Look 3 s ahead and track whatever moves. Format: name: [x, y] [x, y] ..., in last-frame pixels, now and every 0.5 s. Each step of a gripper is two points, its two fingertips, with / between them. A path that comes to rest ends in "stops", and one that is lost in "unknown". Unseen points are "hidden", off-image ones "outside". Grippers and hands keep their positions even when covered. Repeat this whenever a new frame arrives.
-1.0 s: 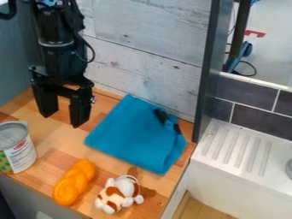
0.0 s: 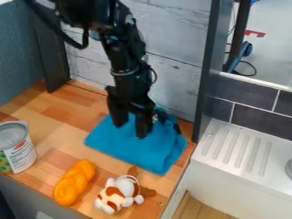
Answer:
folded blue cloth: [138, 134] [128, 128] [119, 122] [110, 115] [92, 112] [72, 109] [60, 108]
black robot gripper: [120, 125]/[142, 137] [115, 121]/[137, 132] [110, 117]/[132, 128] [106, 113]/[127, 123] [89, 107]/[110, 116] [70, 101]/[90, 108] [58, 97]/[78, 103]

